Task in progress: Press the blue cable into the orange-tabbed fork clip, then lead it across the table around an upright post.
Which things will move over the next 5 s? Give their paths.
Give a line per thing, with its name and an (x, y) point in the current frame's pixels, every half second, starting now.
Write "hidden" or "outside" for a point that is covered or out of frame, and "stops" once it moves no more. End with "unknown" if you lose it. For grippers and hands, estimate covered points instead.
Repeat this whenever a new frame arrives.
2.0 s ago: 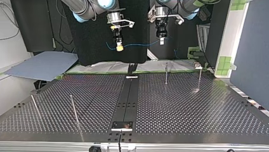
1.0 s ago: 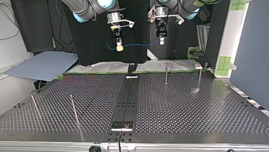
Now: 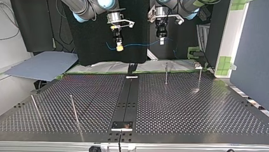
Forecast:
robot's right gripper: (120, 48) (120, 48) (120, 48) (120, 48) (120, 48) (120, 48) (120, 48) (120, 48) (120, 48) (122, 49) (123, 43)

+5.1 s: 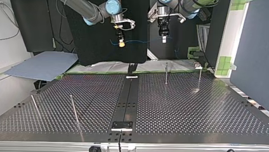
blue cable: (152, 41) (153, 50) (154, 51) (155, 50) (157, 51) (156, 52) (156, 55) (156, 57) (156, 59) stops
robot's left gripper: (164, 42) (167, 44) (169, 45) (173, 47) (176, 50) (174, 52) (171, 56) (173, 60) (175, 61) (175, 63) (175, 63)
robot's right gripper: (122, 44) (124, 56) (126, 57) (127, 55) (128, 57) (126, 58) (125, 59) (126, 60) stops

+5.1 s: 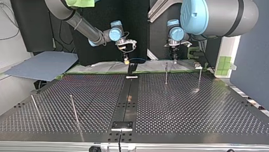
blue cable: (156, 60) (157, 62) (157, 63) (156, 64) (156, 64) (156, 63) (155, 63) (154, 65) (153, 68) stops
robot's left gripper: (175, 63) (176, 64) (176, 66) (176, 67) (176, 67) (175, 68) (176, 69) (176, 73) (176, 74) (177, 71) (175, 65)
robot's right gripper: (127, 62) (128, 64) (128, 65) (127, 66) (126, 66) (125, 66) (124, 69) (120, 73) stops

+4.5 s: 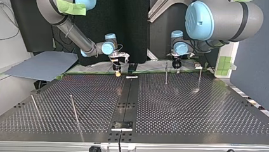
robot's left gripper: (177, 71) (175, 65) (173, 61) (172, 60) (170, 61) (168, 60) (168, 60) (166, 58) (163, 57) (159, 60) (152, 64)

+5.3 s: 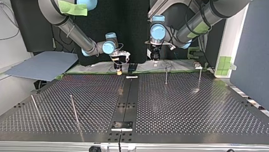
robot's left gripper: (155, 64) (153, 65) (154, 68) (162, 73) (160, 73) (156, 73) (155, 75) (156, 74) (154, 73) (153, 73) (147, 73)

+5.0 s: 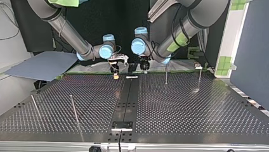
blue cable: (150, 71) (148, 74) (147, 78) (143, 85) (138, 93) (133, 101) (128, 106) (122, 113) (116, 115) (109, 116) (105, 116)
robot's left gripper: (146, 73) (142, 77) (142, 85) (143, 90) (141, 97) (137, 108) (135, 113) (130, 121) (123, 122) (113, 123) (108, 124)
robot's right gripper: (117, 76) (118, 80) (116, 88) (109, 98) (97, 108) (88, 110) (73, 113) (61, 114) (48, 114) (38, 114) (30, 113)

